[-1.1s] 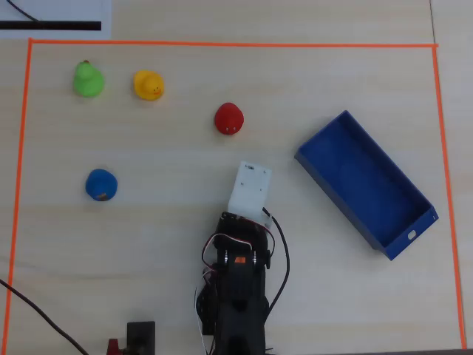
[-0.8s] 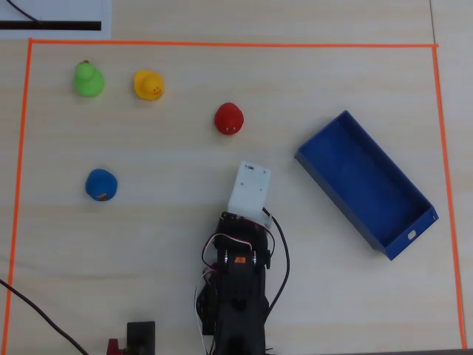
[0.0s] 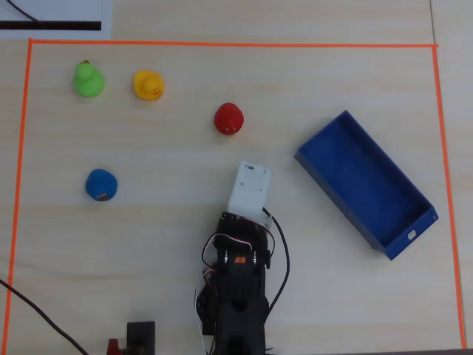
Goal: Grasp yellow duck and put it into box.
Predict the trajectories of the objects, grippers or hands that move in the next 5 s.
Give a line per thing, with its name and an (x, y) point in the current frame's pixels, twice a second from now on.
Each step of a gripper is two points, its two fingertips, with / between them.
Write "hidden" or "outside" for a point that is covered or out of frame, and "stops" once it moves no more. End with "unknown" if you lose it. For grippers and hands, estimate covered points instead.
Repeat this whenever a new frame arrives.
yellow rubber duck: (149, 85) (149, 85) (149, 85) (149, 85) (149, 85) (149, 85) (149, 85) (149, 85) (149, 85) (153, 85) (198, 107)
black robot gripper: (236, 220)/(242, 221) (236, 220)/(242, 221) (236, 220)/(242, 221) (208, 176)/(236, 186) (180, 132)/(230, 150) (153, 107)/(202, 122) (131, 89)/(175, 100) (130, 81)/(172, 93) (128, 79)/(168, 91) (139, 81)/(167, 90) (191, 104)/(209, 112)

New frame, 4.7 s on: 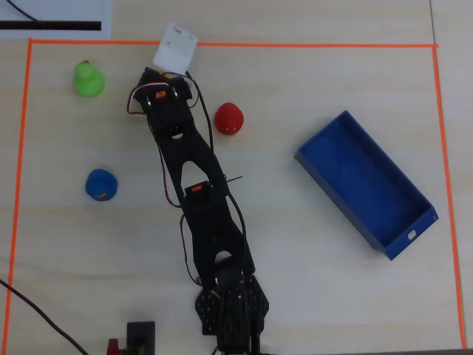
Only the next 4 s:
yellow rubber duck: (155, 85) (227, 121) (300, 157) (372, 193) hidden hidden (365, 189) stops
black robot gripper: (147, 84)/(166, 89) (220, 117)/(237, 127) (293, 151)/(308, 164) (366, 185)/(379, 202) (365, 156)/(379, 196) (313, 140)/(336, 191) (231, 161)/(262, 200) (225, 194)/(250, 219) (227, 206)/(251, 225)

